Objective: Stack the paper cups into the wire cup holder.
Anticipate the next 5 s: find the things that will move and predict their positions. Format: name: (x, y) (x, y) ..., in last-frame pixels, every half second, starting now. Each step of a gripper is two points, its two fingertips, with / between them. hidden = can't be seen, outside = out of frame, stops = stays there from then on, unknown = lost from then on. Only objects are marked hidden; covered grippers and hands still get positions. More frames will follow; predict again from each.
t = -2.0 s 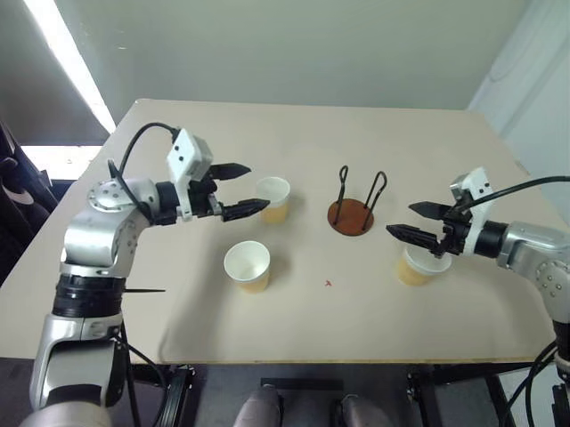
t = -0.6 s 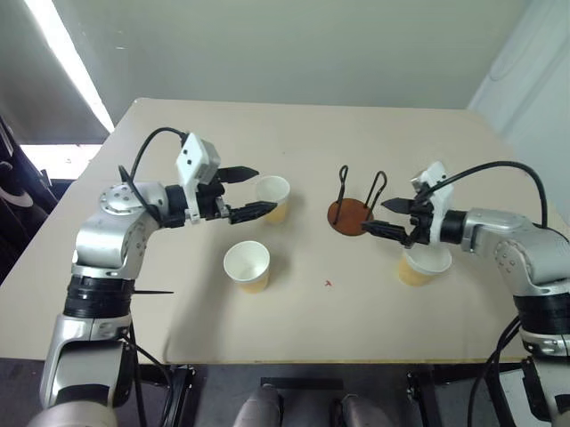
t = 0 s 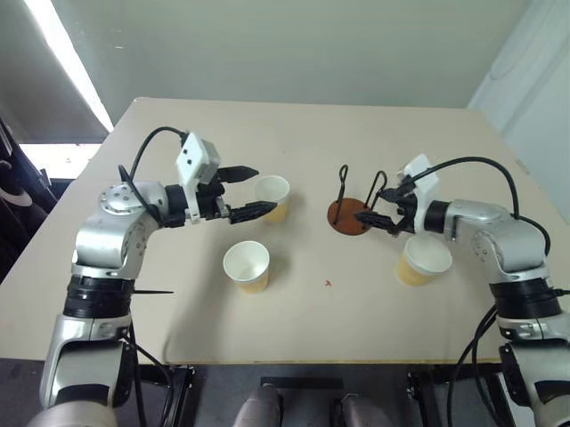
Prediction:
wire cup holder with round wooden base: (354, 204) (354, 205) (347, 226) (338, 255) (335, 269) stops
yellow and white paper cup: (424, 261) (424, 261) (424, 261) (424, 261) (424, 261) (424, 261) (424, 261) (424, 261) (426, 256) (427, 200) (371, 209)
left gripper: (259, 173)/(277, 205) (266, 183)/(281, 217) (272, 203)/(278, 244) (276, 228)/(273, 275) (281, 234)/(276, 283) (285, 235)/(281, 284) (295, 235)/(289, 285) (296, 236)/(290, 286) (289, 233)/(286, 282) (277, 222)/(276, 270) (276, 222)/(276, 268)
right gripper: (376, 193)/(354, 215) (368, 197)/(362, 204) (360, 217)/(358, 221) (353, 246)/(351, 251) (357, 257)/(353, 269) (373, 252)/(366, 282) (406, 249)/(396, 288) (422, 248)/(416, 286) (426, 262)/(416, 271) (435, 207)/(419, 221) (380, 216)/(364, 233)

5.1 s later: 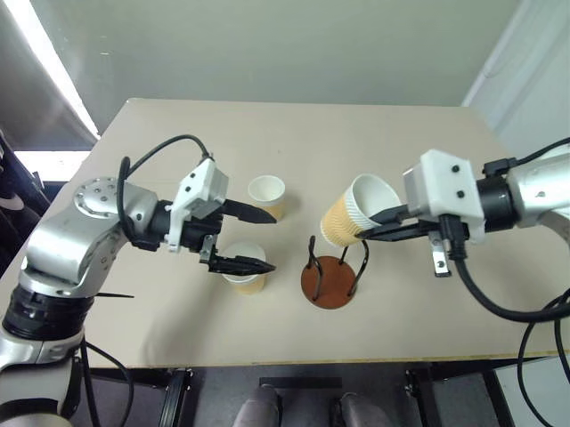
yellow and white paper cup: (360, 211) (356, 227) (350, 241) (334, 266) stops
yellow and white paper cup: (247, 267) (247, 267) (247, 267) (247, 267) (247, 267) (247, 267) (247, 267) (247, 267) (247, 263) (247, 243) (256, 213)
left gripper: (276, 222)/(276, 268) (280, 222)/(280, 268) (282, 222)/(282, 268) (279, 225)/(279, 273) (259, 243)/(258, 294) (247, 249)/(245, 298) (252, 254)/(246, 303) (249, 259)/(243, 303) (248, 264)/(242, 294) (248, 248)/(251, 267) (253, 217)/(264, 231)
right gripper: (369, 218)/(354, 236) (365, 235)/(352, 251) (357, 240)/(349, 259) (344, 218)/(344, 255) (359, 191)/(355, 228) (368, 192)/(366, 227) (369, 193)/(367, 228) (369, 206)/(370, 242) (371, 221)/(377, 262) (371, 221)/(377, 262) (375, 225)/(381, 264)

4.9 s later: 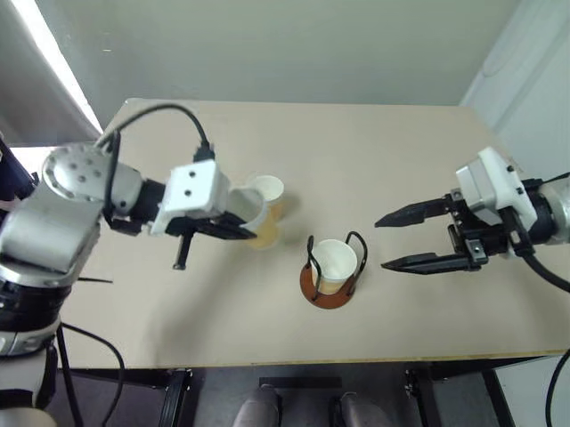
yellow and white paper cup: (248, 218) (286, 196) (322, 201) (330, 228) (332, 237) (339, 260) stops
left gripper: (247, 222)/(257, 236) (276, 195)/(290, 214) (312, 199)/(322, 221) (324, 228)/(330, 246) (327, 232)/(329, 254) (357, 216)/(331, 262) (272, 163)/(277, 196) (265, 175)/(266, 208) (271, 187)/(272, 217) (266, 189)/(266, 221) (268, 192)/(268, 223)
right gripper: (374, 225)/(380, 265) (379, 223)/(383, 262) (416, 188)/(411, 230) (426, 182)/(419, 224) (426, 184)/(419, 226) (427, 179)/(420, 220) (412, 165)/(405, 206) (411, 165)/(406, 206) (415, 165)/(410, 206) (413, 161)/(406, 199) (413, 161)/(406, 199)

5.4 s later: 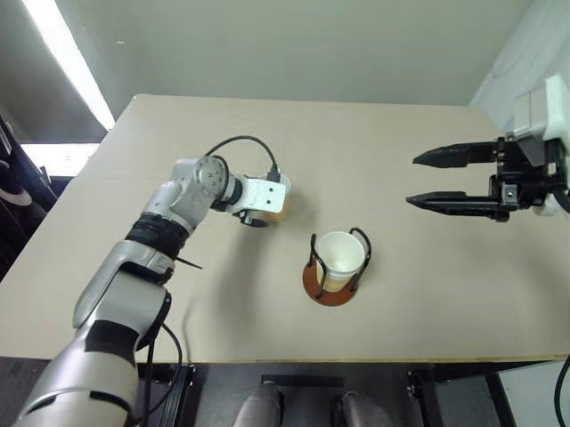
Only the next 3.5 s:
yellow and white paper cup: (273, 197) (270, 192) (299, 180) (336, 186) (342, 210) (340, 225) (338, 236) (344, 252)
left gripper: (269, 195)/(269, 224) (269, 201)/(273, 211) (297, 185)/(303, 201) (327, 187)/(335, 208) (333, 208)/(340, 231) (331, 223)/(336, 245) (330, 235)/(334, 254) (367, 217)/(341, 262)
right gripper: (412, 161)/(405, 199) (414, 158)/(407, 197) (424, 198)/(423, 234) (434, 192)/(433, 232) (445, 173)/(442, 219) (447, 167)/(443, 212) (446, 171)/(442, 214) (451, 165)/(444, 209)

